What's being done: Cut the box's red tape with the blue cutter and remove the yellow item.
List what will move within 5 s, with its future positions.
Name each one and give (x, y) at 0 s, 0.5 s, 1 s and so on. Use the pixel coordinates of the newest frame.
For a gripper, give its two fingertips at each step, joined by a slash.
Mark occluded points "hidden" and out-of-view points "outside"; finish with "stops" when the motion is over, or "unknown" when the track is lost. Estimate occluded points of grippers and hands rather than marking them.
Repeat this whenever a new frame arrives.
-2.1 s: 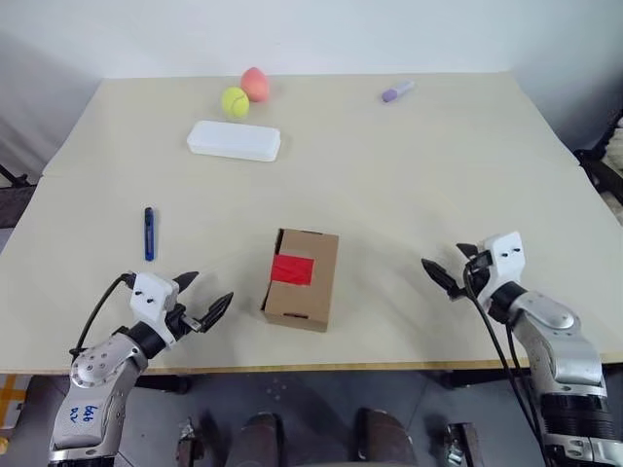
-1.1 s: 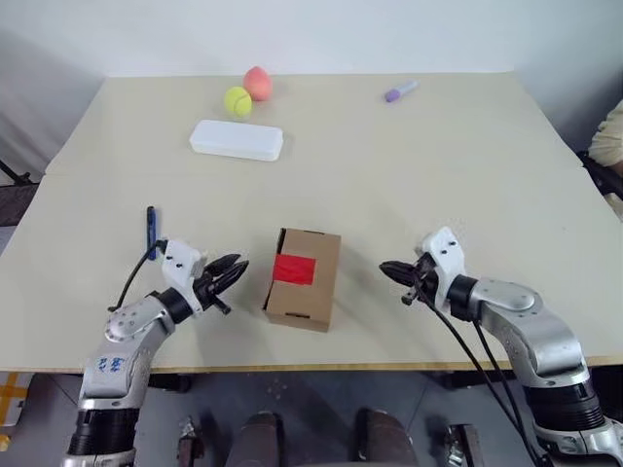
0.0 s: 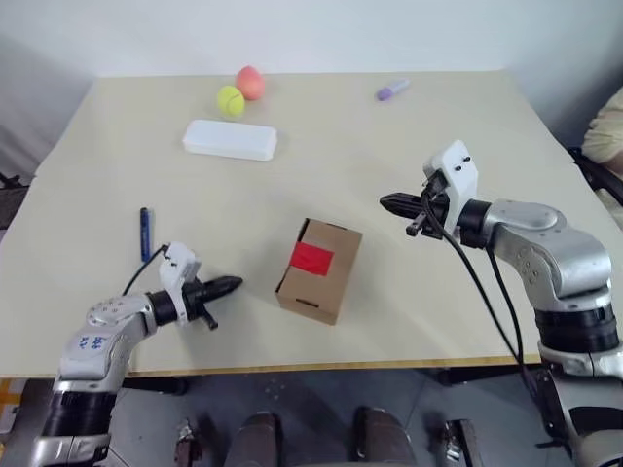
cardboard box with red tape: (318, 270) (319, 271) (328, 273) (346, 272) (364, 275) (359, 277) stops
left gripper: (240, 278)/(242, 281) (276, 318)/(278, 321) (278, 273)/(280, 276) (304, 242)/(305, 245) (316, 237)/(320, 241) (268, 241)/(277, 250) (178, 247)/(211, 262) (85, 271)/(133, 279) (79, 271)/(127, 271) (117, 245)/(159, 242) (136, 239)/(159, 236)
right gripper: (380, 201)/(383, 198) (346, 222)/(349, 219) (369, 264)/(371, 260) (387, 296)/(390, 292) (409, 301)/(413, 296) (447, 270)/(457, 260) (417, 223)/(436, 198) (388, 214)/(401, 186) (380, 211)/(392, 182) (380, 216)/(391, 184) (397, 225)/(398, 190)

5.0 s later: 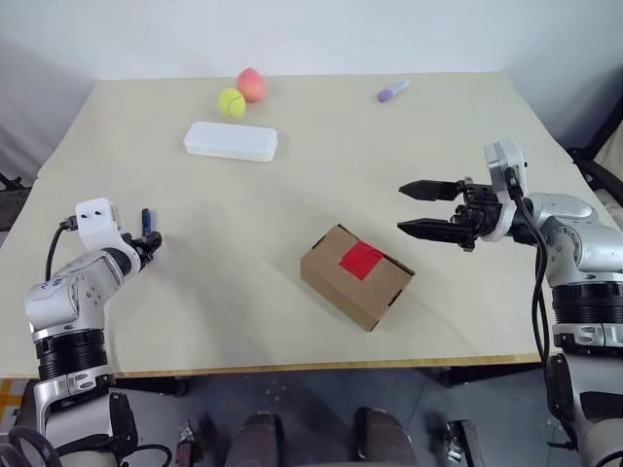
blue cutter: (146, 235) (137, 235) (147, 254) (188, 278) (222, 298) (238, 308) (243, 311) (244, 314) (238, 320) (235, 322) (235, 304)
left gripper: (136, 239)/(159, 236) (135, 239)/(142, 240) (145, 260)/(152, 262) (183, 279)/(189, 284) (215, 297)/(219, 304) (231, 305)/(234, 314) (234, 308)/(238, 317) (234, 312)/(237, 321) (228, 318)/(231, 327) (226, 319)/(229, 328) (226, 301)/(230, 310)
right gripper: (397, 225)/(398, 190) (397, 222)/(400, 186) (398, 221)/(402, 183) (354, 249)/(358, 222) (301, 285)/(305, 273) (270, 300)/(273, 294) (259, 306)/(259, 300) (256, 311)/(256, 306) (262, 314)/(261, 308) (251, 322)/(249, 316) (247, 303)/(249, 294)

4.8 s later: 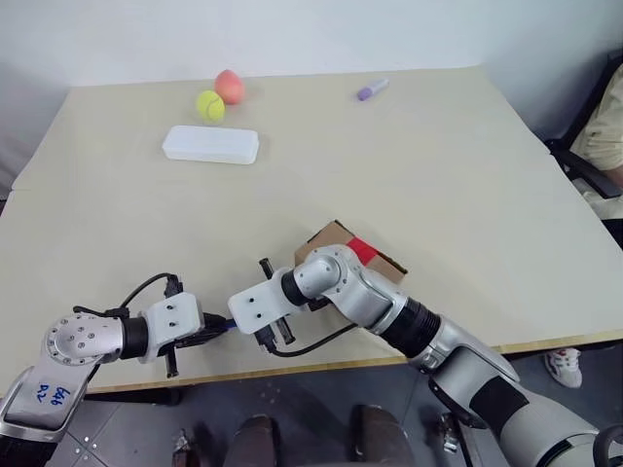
blue cutter: (235, 322) (236, 276) (238, 230) (264, 212) (276, 206) (273, 206) (271, 204) (271, 204) (272, 206) (275, 201) (296, 181)
left gripper: (226, 319)/(229, 328) (227, 275)/(231, 282) (229, 230)/(234, 237) (262, 209)/(266, 217) (274, 204)/(277, 211) (270, 202)/(273, 211) (269, 199)/(273, 207) (268, 198)/(272, 207) (264, 199)/(274, 213) (227, 182)/(260, 216) (204, 214)/(236, 238)
right gripper: (238, 324)/(237, 318) (259, 272)/(266, 257) (279, 221)/(294, 196) (275, 201)/(295, 178) (274, 222)/(295, 189) (270, 208)/(277, 197) (291, 201)/(261, 192) (289, 202)/(269, 195) (277, 199)/(273, 196) (284, 196)/(280, 191) (299, 174)/(301, 169)

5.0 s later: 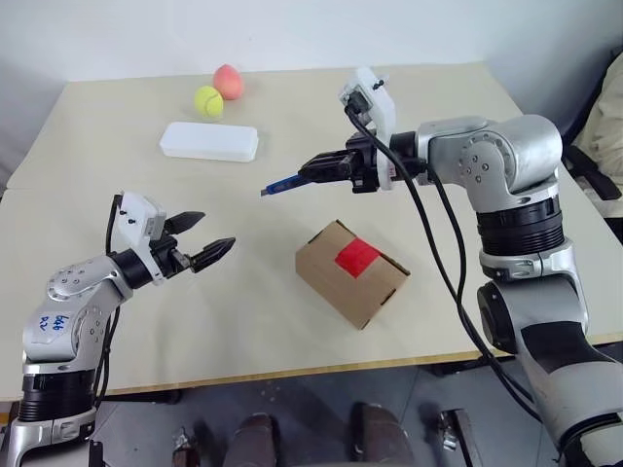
cardboard box with red tape: (351, 273) (351, 273) (356, 273) (363, 275) (367, 275) stops
blue cutter: (296, 181) (323, 181) (370, 187) (400, 204) (394, 217) (393, 226) (398, 230) (403, 235) (409, 235) (412, 239) (434, 251)
left gripper: (204, 214)/(236, 238) (259, 221)/(282, 252) (306, 233)/(319, 258) (335, 246)/(340, 257) (340, 251)/(343, 256) (343, 252)/(346, 257) (346, 252)/(349, 257) (348, 252)/(351, 257) stops
right gripper: (299, 174)/(301, 169) (328, 178)/(329, 168) (373, 185)/(376, 174) (400, 202)/(404, 193) (392, 215)/(396, 206) (392, 225)/(396, 216) (397, 229)/(400, 220) (401, 234)/(404, 225) (408, 234)/(412, 225) (410, 239)/(413, 230) (434, 250)/(438, 241)

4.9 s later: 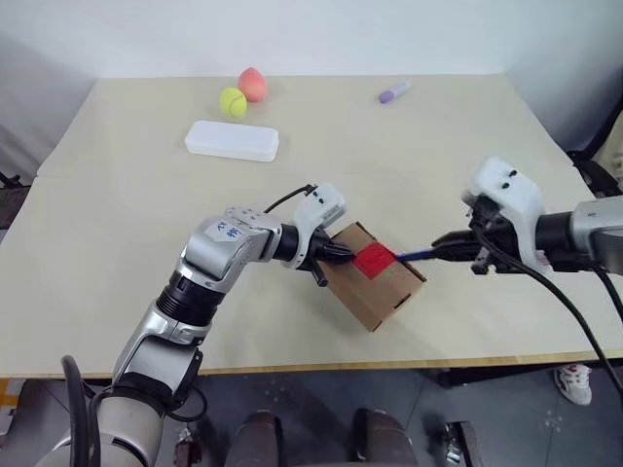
cardboard box with red tape: (369, 275) (369, 275) (369, 275) (364, 274) (364, 273) (367, 273) (343, 267) (325, 266) (322, 270) (319, 274) (320, 277)
blue cutter: (430, 253) (451, 241) (475, 237) (471, 251) (474, 258) (481, 261) hidden hidden hidden hidden hidden
left gripper: (352, 252)/(355, 257) (352, 252)/(355, 257) (352, 251)/(355, 256) (338, 249)/(340, 254) (329, 259)/(331, 263) (322, 273)/(325, 277) (309, 262)/(310, 266) (296, 256)/(297, 260) (299, 255)/(301, 259) (310, 253)/(312, 257) (316, 252)/(318, 257)
right gripper: (428, 252)/(432, 243) (456, 240)/(460, 231) (479, 240)/(485, 231) (471, 254)/(501, 239) (438, 255)/(461, 244) (401, 253)/(407, 248) (370, 256)/(372, 252) (353, 260)/(355, 256) (348, 263)/(354, 250) (344, 266)/(357, 239) (354, 279)/(369, 243)

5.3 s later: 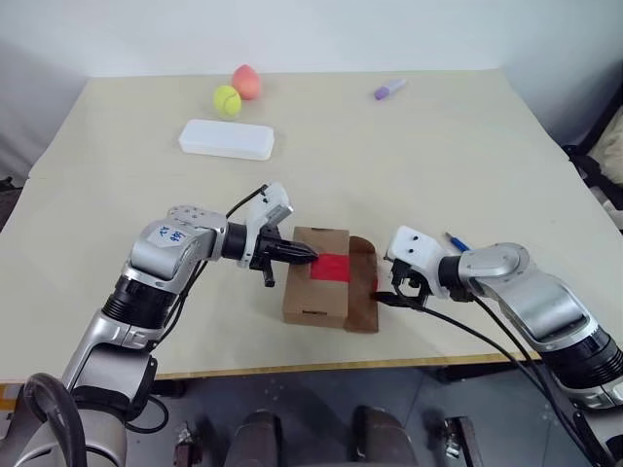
cardboard box with red tape: (325, 278) (328, 278) (324, 279) (317, 280) (314, 281) (331, 262) (345, 246) (348, 239) stops
blue cutter: (474, 258) (477, 258) (472, 257) (461, 255) (457, 253) (466, 257) (473, 260) stops
left gripper: (316, 253)/(318, 258) (316, 256)/(318, 261) (313, 258)/(315, 263) (312, 266)/(314, 271) (314, 267)/(316, 271) (321, 253)/(322, 257) (323, 242)/(324, 246) (306, 245)/(307, 249) (320, 223)/(321, 227) (323, 249)/(324, 254) (300, 263)/(301, 268)
right gripper: (372, 295)/(384, 258) (389, 304)/(406, 269) (359, 286)/(377, 279) (337, 281)/(346, 285) (337, 283)/(345, 286) (352, 252)/(358, 252) (362, 224)/(367, 222) (353, 211)/(358, 209) (350, 213)/(355, 211) (356, 210)/(361, 208) (380, 199)/(385, 197)

